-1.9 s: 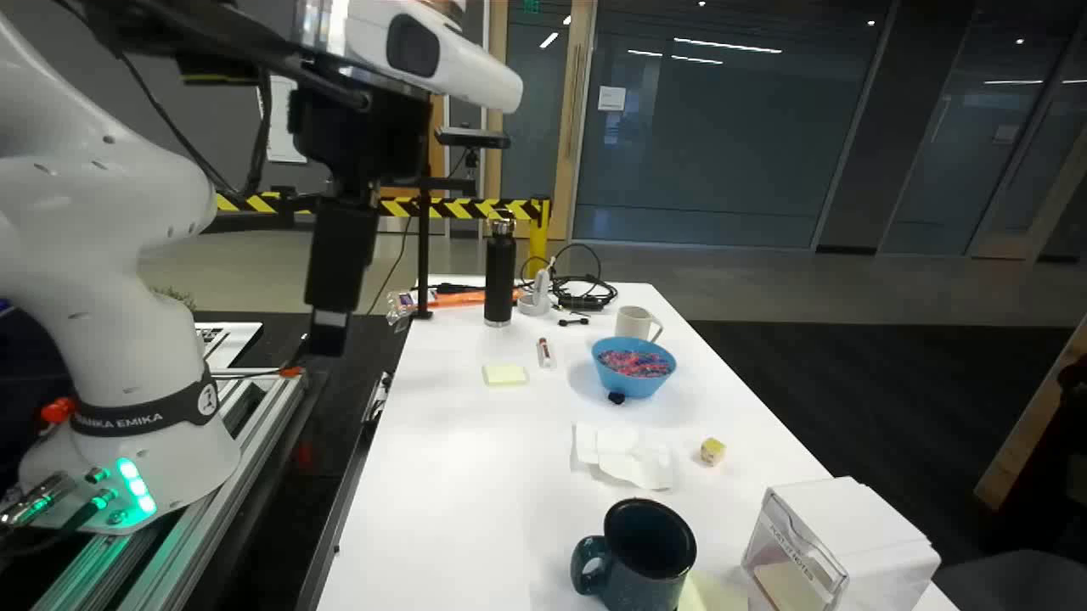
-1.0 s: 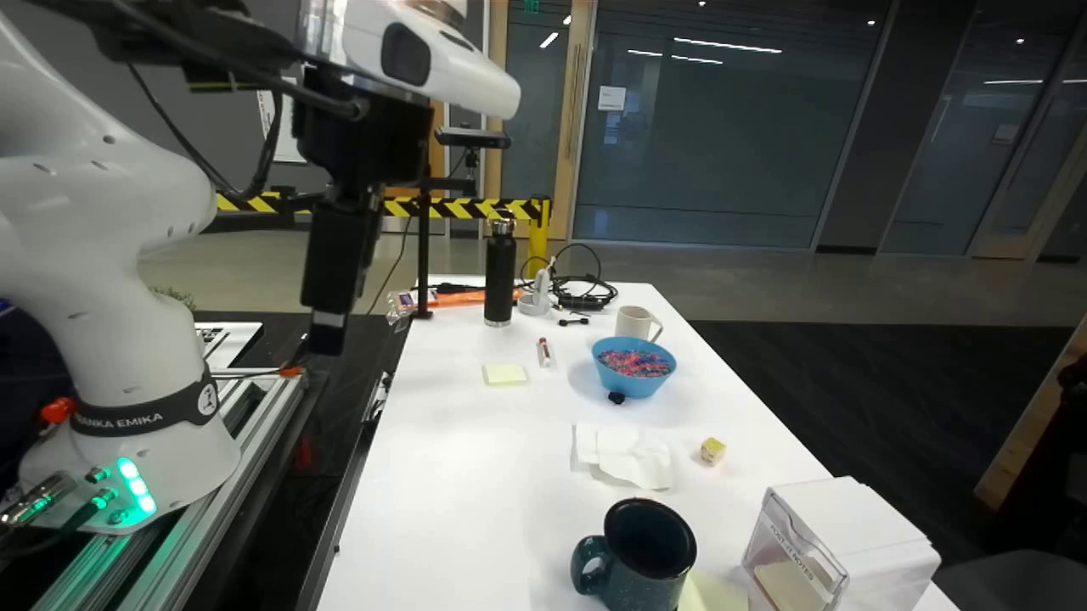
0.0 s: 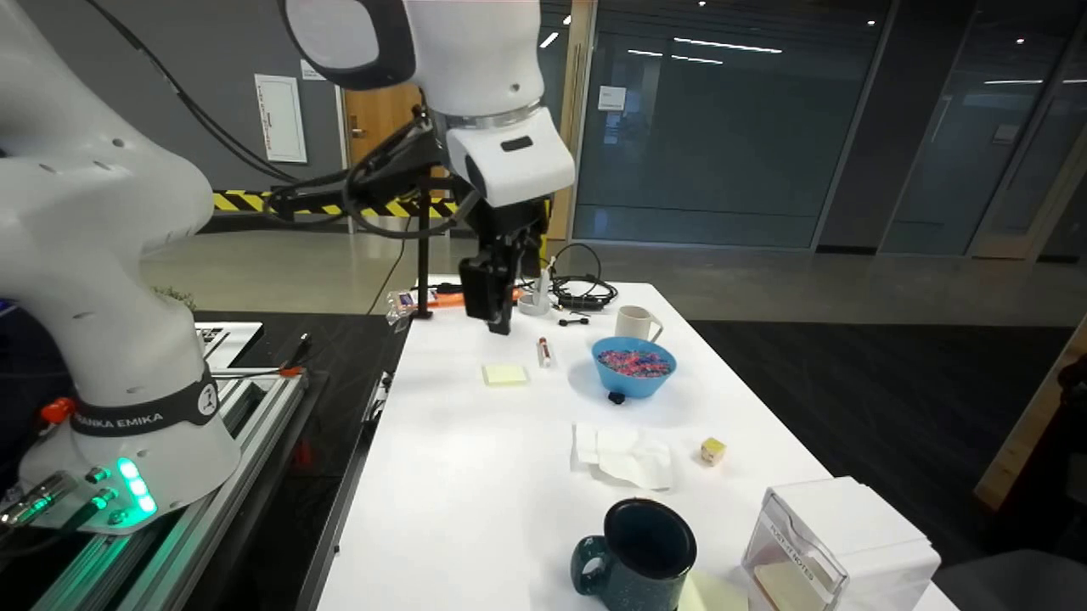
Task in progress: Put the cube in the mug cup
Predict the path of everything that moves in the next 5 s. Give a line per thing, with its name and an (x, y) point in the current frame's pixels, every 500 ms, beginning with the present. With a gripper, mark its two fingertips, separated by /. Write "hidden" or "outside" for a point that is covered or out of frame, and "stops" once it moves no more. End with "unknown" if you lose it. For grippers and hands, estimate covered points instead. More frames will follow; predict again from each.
gripper: (500, 334)/(530, 282) (578, 342)/(599, 290) (578, 391)/(597, 341) (576, 405)/(594, 354) (527, 405)/(539, 358) (524, 395)/(521, 357) (562, 418)/(555, 379) (601, 439)/(592, 397) (614, 458)/(608, 414) (632, 455)/(634, 411) (643, 478)/(661, 433)

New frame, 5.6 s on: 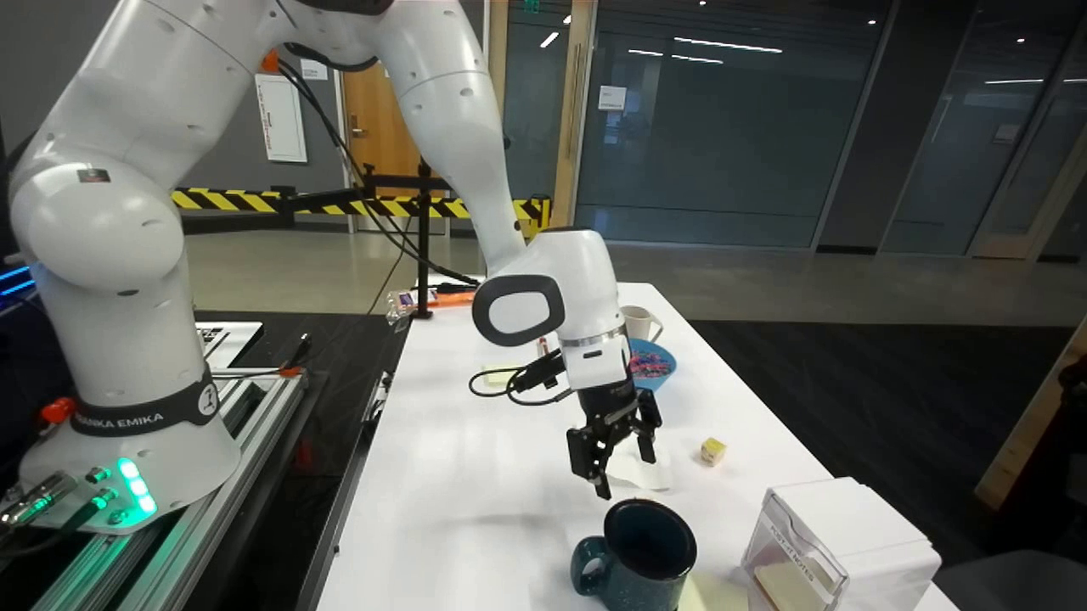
small wooden cube: hidden hidden hidden hidden hidden hidden hidden hidden hidden (670, 470) (686, 442)
gripper: (607, 495)/(648, 462) (606, 484)/(655, 459) (626, 480)/(677, 456) (627, 504)/(681, 482) (622, 502)/(675, 482) (627, 514)/(680, 493) (625, 521)/(675, 502) (641, 523)/(664, 514) (647, 521)/(667, 513) (661, 480)/(680, 471) (677, 449)/(698, 438)

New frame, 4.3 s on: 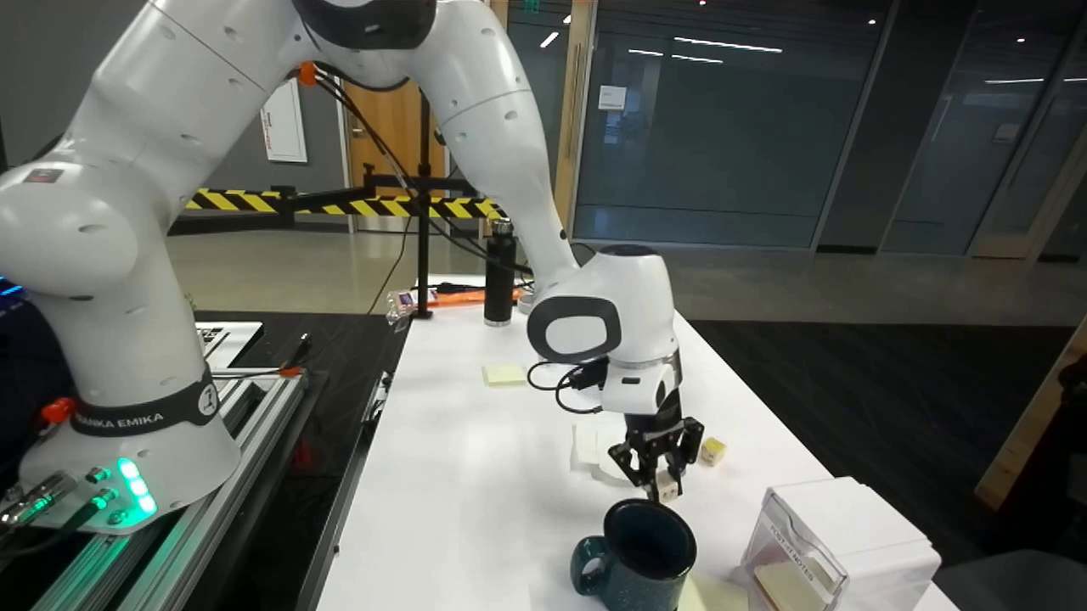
small wooden cube: (666, 487) (679, 439) (700, 448) (680, 471) (661, 494) (650, 518) hidden hidden hidden hidden hidden
gripper: (655, 501)/(675, 492) (670, 452)/(690, 442) (689, 465)/(712, 453) (649, 486)/(672, 476) (639, 506)/(664, 498) (639, 533)/(666, 526) (629, 537)/(681, 524) (622, 519)/(692, 499) (627, 460)/(673, 430) (610, 423)/(634, 390) (612, 423)/(628, 389)

